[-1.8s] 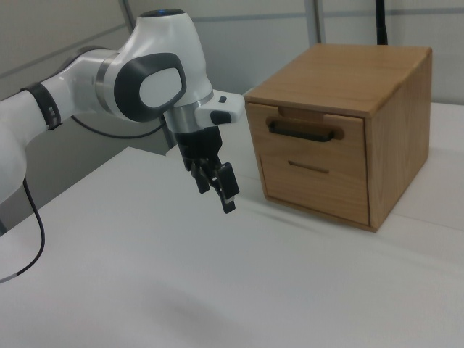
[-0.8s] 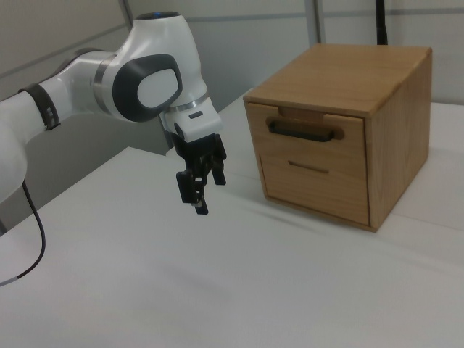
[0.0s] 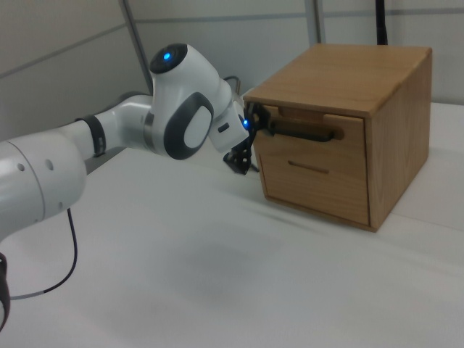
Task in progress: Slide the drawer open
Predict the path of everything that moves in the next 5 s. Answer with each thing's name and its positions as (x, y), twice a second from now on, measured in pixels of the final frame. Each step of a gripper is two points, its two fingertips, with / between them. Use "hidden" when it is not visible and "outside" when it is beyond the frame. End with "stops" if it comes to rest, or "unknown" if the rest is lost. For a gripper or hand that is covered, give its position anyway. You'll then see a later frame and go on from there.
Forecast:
wooden drawer with black handle: (313, 133) (313, 133) (313, 133) (313, 133) (313, 133) (312, 135) (307, 142) (301, 149) (298, 154) stops
gripper: (256, 171)/(270, 138) (287, 148)/(294, 112) (294, 138)/(298, 113) (293, 146)/(297, 123) (295, 139)/(296, 132) (295, 139)/(296, 133) (286, 147)/(287, 140) (274, 158)/(276, 151) (265, 161)/(268, 155) (256, 159)/(258, 153) (257, 171)/(264, 152)

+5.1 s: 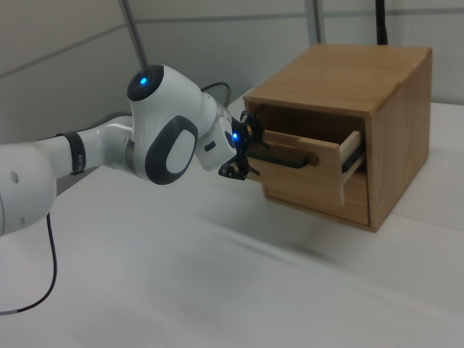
wooden drawer with black handle: (297, 155) (297, 155) (295, 158) (289, 165) (284, 172) (280, 178) stops
gripper: (257, 172)/(266, 150) (270, 172)/(276, 156) (272, 166)/(274, 160) (257, 179)/(260, 174) (239, 193)/(242, 187) (228, 201)/(231, 196) (227, 201)/(230, 198) (212, 211)/(226, 194) (190, 217)/(213, 186) (193, 215)/(194, 186) (204, 214)/(185, 193)

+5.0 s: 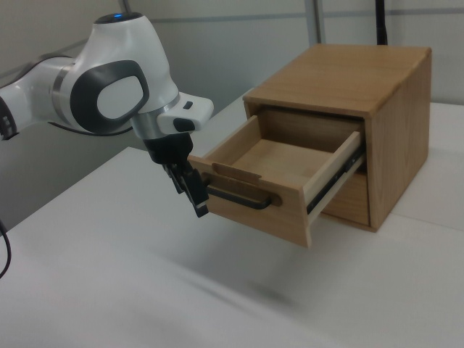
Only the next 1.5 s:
gripper: (203, 214)/(185, 192) (207, 220)/(179, 205) (204, 224)/(176, 209) (207, 219)/(179, 204)

